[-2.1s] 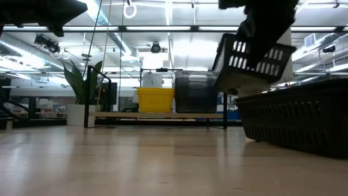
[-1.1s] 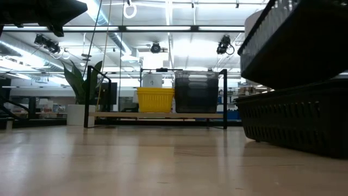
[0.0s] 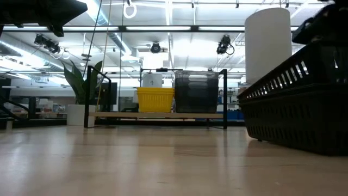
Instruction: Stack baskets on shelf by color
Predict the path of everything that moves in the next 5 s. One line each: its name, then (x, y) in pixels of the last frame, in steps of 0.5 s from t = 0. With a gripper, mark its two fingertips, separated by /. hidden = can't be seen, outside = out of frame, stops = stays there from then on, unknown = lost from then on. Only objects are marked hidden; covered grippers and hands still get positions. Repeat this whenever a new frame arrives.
black slotted basket: (306, 89) (307, 89) (254, 99) (201, 108) (200, 108) (198, 108) (197, 108) (197, 108) (197, 108) (193, 109) (180, 109)
black slotted basket: (308, 118) (308, 118) (254, 117) (201, 117) (200, 117) (198, 117) (197, 117) (197, 117) (197, 117) (193, 116) (180, 116)
robot's left gripper: (87, 6)/(86, 4) (87, 5)/(86, 4) (87, 6)/(86, 4) (87, 6)/(86, 4) (86, 5)/(85, 2) (88, 8)/(88, 7) (113, 29)/(111, 22) (140, 74)/(143, 66) (153, 99)/(161, 94) (155, 111)/(160, 107) (155, 123)/(158, 121)
robot's right gripper: outside/(344, 78) outside outside (226, 104)/(224, 104) (273, 76)/(271, 77) (288, 74)/(285, 76) (243, 26)/(242, 28) (247, 10)/(246, 12) stops

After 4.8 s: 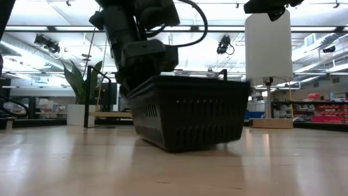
black slotted basket: (188, 109) (167, 109) (64, 105) (64, 98) (86, 90) (104, 87) (108, 88) (112, 89) (115, 92) (115, 99) (115, 99)
black slotted basket: (188, 116) (167, 116) (64, 112) (64, 104) (86, 95) (104, 91) (108, 92) (112, 93) (115, 95) (115, 101) (115, 101)
robot's left gripper: (153, 123)/(157, 121) (147, 123)/(147, 123) (103, 116)/(103, 116) (91, 101)/(90, 101) (113, 83)/(112, 83) (121, 81)/(121, 81) (119, 83)/(118, 83) (119, 84)/(119, 85) (123, 85)/(123, 86) (124, 84)/(122, 86) (126, 80)/(124, 80)
robot's right gripper: (245, 9)/(244, 11) (245, 9)/(244, 11) (245, 9)/(244, 11) (251, 4)/(249, 6) stops

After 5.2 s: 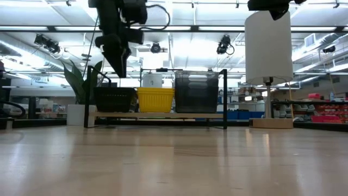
robot's left gripper: (126, 78)/(123, 78) (125, 77)/(122, 79) (121, 81)/(119, 87) (134, 52)/(134, 50) (118, 35)/(118, 33) (98, 27)/(98, 27) (89, 47)/(89, 47) stops
robot's right gripper: (249, 5)/(248, 7) (249, 5)/(248, 7) (249, 4)/(248, 7) (255, 12)/(254, 13) (269, 13)/(269, 14) (276, 27)/(276, 27) (266, 34)/(265, 35) stops

